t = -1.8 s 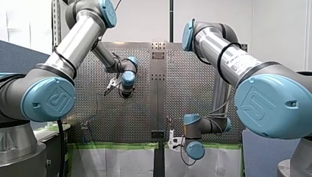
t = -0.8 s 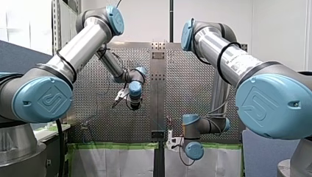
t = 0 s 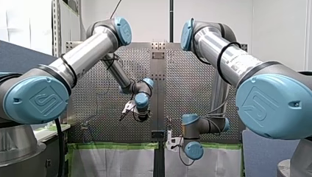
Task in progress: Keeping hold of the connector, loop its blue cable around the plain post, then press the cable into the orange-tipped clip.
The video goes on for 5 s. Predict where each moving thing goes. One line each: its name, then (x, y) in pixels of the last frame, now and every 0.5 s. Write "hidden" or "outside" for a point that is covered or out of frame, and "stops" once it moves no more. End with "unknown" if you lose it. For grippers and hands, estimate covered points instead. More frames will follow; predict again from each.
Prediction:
blue cable with connector: (133, 120) (133, 125) (133, 128) (133, 129) (133, 130) (133, 130) (133, 129) (133, 128) (134, 126) (136, 123) (137, 121)
robot's left gripper: (144, 119) (146, 131) (148, 139) (151, 142) (156, 142) (157, 142) (154, 141) (152, 136) (153, 135) (155, 124) (157, 121)
robot's right gripper: (183, 140) (182, 140) (182, 141) (182, 141) (182, 141) (182, 141) (183, 141) (185, 140) (186, 139) (188, 132) (191, 125)

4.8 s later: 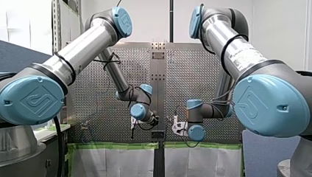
blue cable with connector: (136, 121) (138, 121) (139, 121) (140, 122) (141, 122) (141, 122) (141, 122) (141, 122) (141, 121) (141, 118) (140, 115)
robot's left gripper: (157, 122) (158, 122) (160, 124) (161, 125) (160, 124) (159, 123) (158, 123) (157, 123) (156, 125) (155, 120) (155, 113)
robot's right gripper: (190, 126) (193, 124) (194, 124) (195, 123) (198, 128) (199, 128) (199, 128) (199, 128) (200, 128) (200, 128) (198, 130)

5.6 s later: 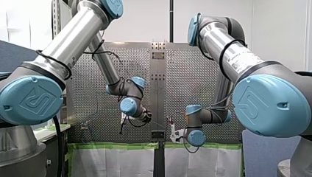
blue cable with connector: (135, 118) (134, 119) (134, 119) (134, 119) (134, 119) (134, 121) (134, 124) stops
robot's left gripper: (150, 118) (146, 123) (147, 122) (146, 122) (144, 121) (149, 123) (153, 129) (155, 128) (156, 128) (153, 127) (152, 127)
robot's right gripper: (187, 133) (187, 133) (188, 133) (188, 133) (187, 133) (182, 133) (179, 133) (176, 134) (173, 133) stops

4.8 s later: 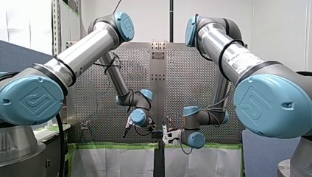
robot's left gripper: (152, 127) (149, 129) (148, 128) (148, 106) (150, 98) (148, 104) (148, 112) (141, 114) (145, 118) (146, 118) (146, 125)
robot's right gripper: (173, 133) (175, 133) (176, 133) (177, 133) (178, 139) (177, 139) (175, 140) (174, 138) (172, 137) stops

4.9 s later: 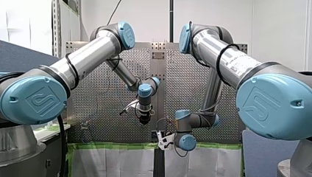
robot's left gripper: (146, 124) (146, 133) (147, 138) (145, 148) (145, 149) (144, 154) (145, 154) (146, 154) (147, 151) (143, 151) (141, 142)
robot's right gripper: (171, 137) (171, 137) (170, 137) (170, 138) (169, 138) (169, 138) (169, 139) (169, 139) (171, 139) (174, 139) (178, 129)

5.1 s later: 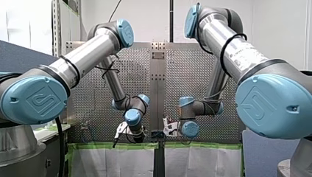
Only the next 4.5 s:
blue cable with connector: (132, 127) (134, 126) (136, 126) (139, 124) (141, 122) (143, 121) (144, 120) (145, 120) stops
robot's left gripper: (141, 141) (143, 136) (148, 131) (153, 127) (156, 124) (158, 122) (159, 119) (159, 122) (158, 123) (155, 120)
robot's right gripper: (178, 127) (184, 125) (189, 125) (193, 128) (196, 124) (200, 123) (202, 122) (203, 121) (205, 119) (207, 116)

